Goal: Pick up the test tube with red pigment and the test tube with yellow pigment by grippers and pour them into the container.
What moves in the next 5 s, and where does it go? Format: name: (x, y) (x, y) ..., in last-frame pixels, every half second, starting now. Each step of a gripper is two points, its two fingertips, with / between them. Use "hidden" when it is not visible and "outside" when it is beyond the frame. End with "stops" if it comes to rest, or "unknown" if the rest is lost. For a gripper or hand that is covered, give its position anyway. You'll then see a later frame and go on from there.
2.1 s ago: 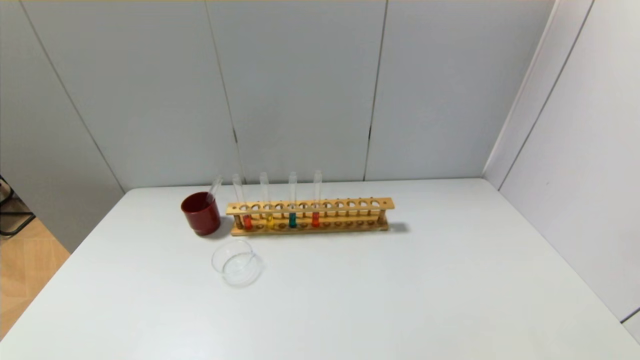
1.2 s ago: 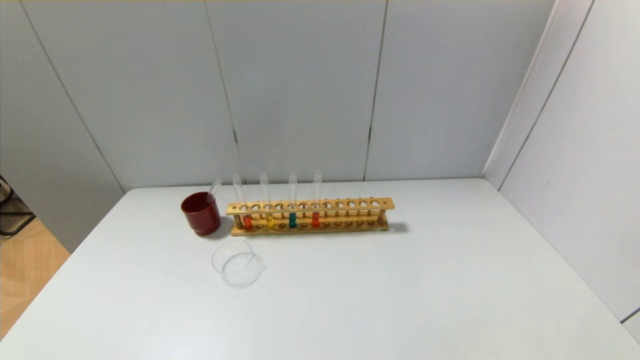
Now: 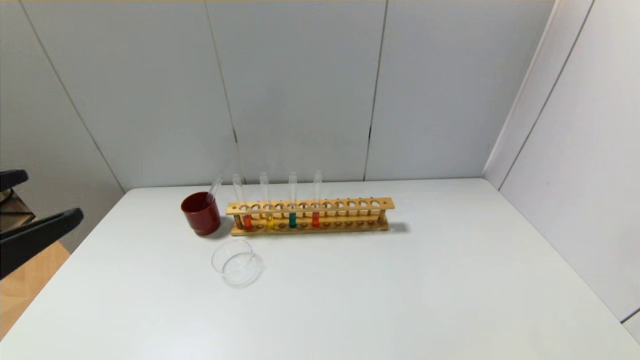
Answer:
robot's left gripper: (31, 182)/(78, 213) (130, 172)/(168, 184) (174, 186)/(205, 197) (198, 192)/(227, 202) (217, 202)/(246, 211) (224, 198)/(253, 206) (226, 194)/(255, 201) (229, 196)/(258, 202) (230, 195)/(259, 201) (241, 197)/(252, 200) (243, 195)/(248, 196)

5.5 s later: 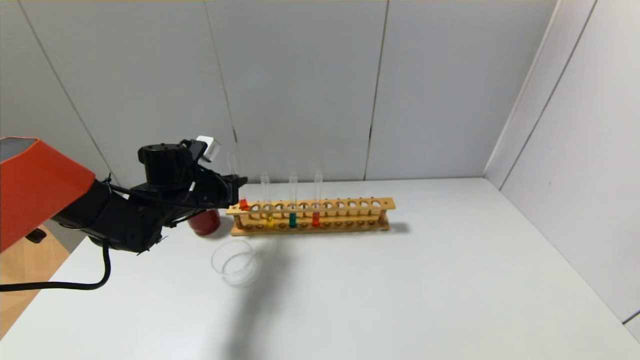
test tube with red pigment: (238, 182) (226, 158) (204, 158) (167, 197) (164, 225) (165, 241) (161, 247) (159, 240) (165, 234) (170, 237) (174, 239)
robot's left gripper: (244, 180)/(249, 181) (235, 153)/(240, 154) (211, 142)/(217, 143) (173, 188)/(180, 192) (171, 222)/(177, 227) (180, 238)/(184, 245) (178, 245)/(181, 252) (176, 231)/(178, 238) (182, 228)/(183, 235) stops

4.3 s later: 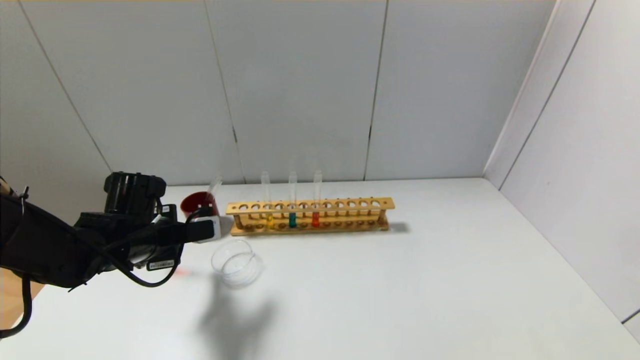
test tube with red pigment: (169, 236) (172, 238) (180, 242) (184, 246) (187, 249) (190, 247) (192, 241) (194, 237) (194, 233) (192, 226) (190, 221)
robot's left gripper: (184, 230)/(185, 237) (184, 232)/(185, 239) (189, 234)/(188, 241) (188, 238)/(188, 245) (190, 242)/(188, 249) (190, 240)/(188, 247) (196, 236)/(195, 243) (199, 235)/(197, 242) (197, 232)/(194, 239) (199, 228)/(196, 234) (199, 223)/(195, 229)

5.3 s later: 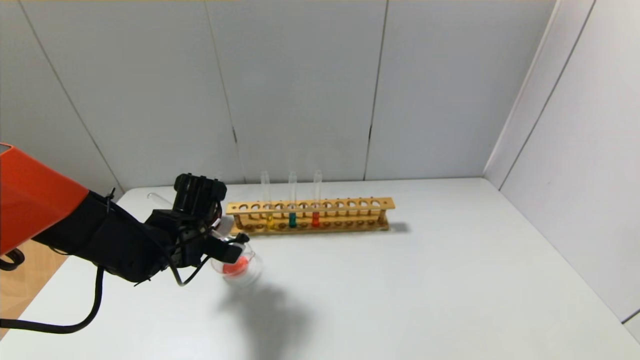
test tube with red pigment: (188, 217) (186, 216) (179, 220) (181, 223) (187, 205) (171, 168) (169, 160) (174, 164) (184, 175) (189, 182) (194, 188)
robot's left gripper: (198, 220)/(194, 226) (197, 220)/(193, 226) (195, 219)/(191, 225) (190, 222)/(193, 228) (198, 188)/(206, 190) (170, 166)/(179, 166) (161, 154)/(169, 154) (174, 160)/(181, 159) (182, 169)/(189, 168) (185, 178)/(191, 178) (187, 185)/(195, 184)

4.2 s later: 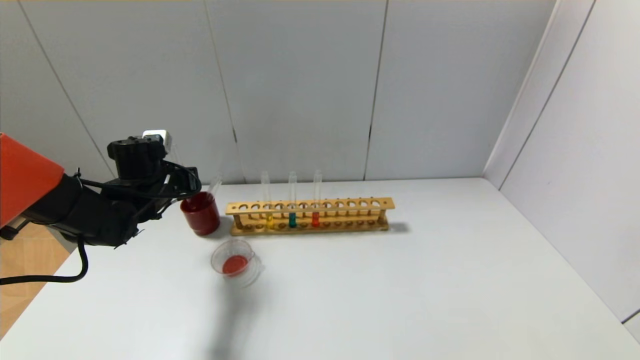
test tube with red pigment: (187, 179) (191, 184) (195, 190) (199, 195) (199, 195) (199, 195) (199, 195) (199, 195) hidden hidden hidden
robot's left gripper: (183, 172)/(190, 172) (186, 182)/(192, 181) (184, 186)/(198, 185) (170, 182)/(208, 179) (146, 146)/(193, 142) (153, 136)/(198, 136) (192, 172)/(225, 180) (230, 183)/(261, 196) (243, 191)/(272, 202) (252, 192)/(280, 202) (256, 192)/(283, 201)

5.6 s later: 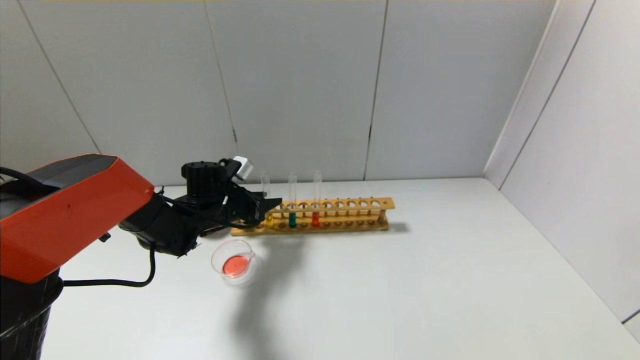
test tube with yellow pigment: (267, 201) (264, 194) (259, 161) (229, 134) (180, 175) (157, 207) (160, 221) (162, 235) (169, 234) (181, 236) (188, 238)
robot's left gripper: (266, 195)/(281, 201) (270, 195)/(275, 197) (264, 164)/(269, 165) (238, 127)/(244, 129) (185, 168)/(191, 173) (167, 201)/(170, 208) (171, 224)/(173, 231) (175, 230)/(176, 237) (179, 230)/(179, 237) (185, 231)/(185, 238) (193, 234)/(193, 241)

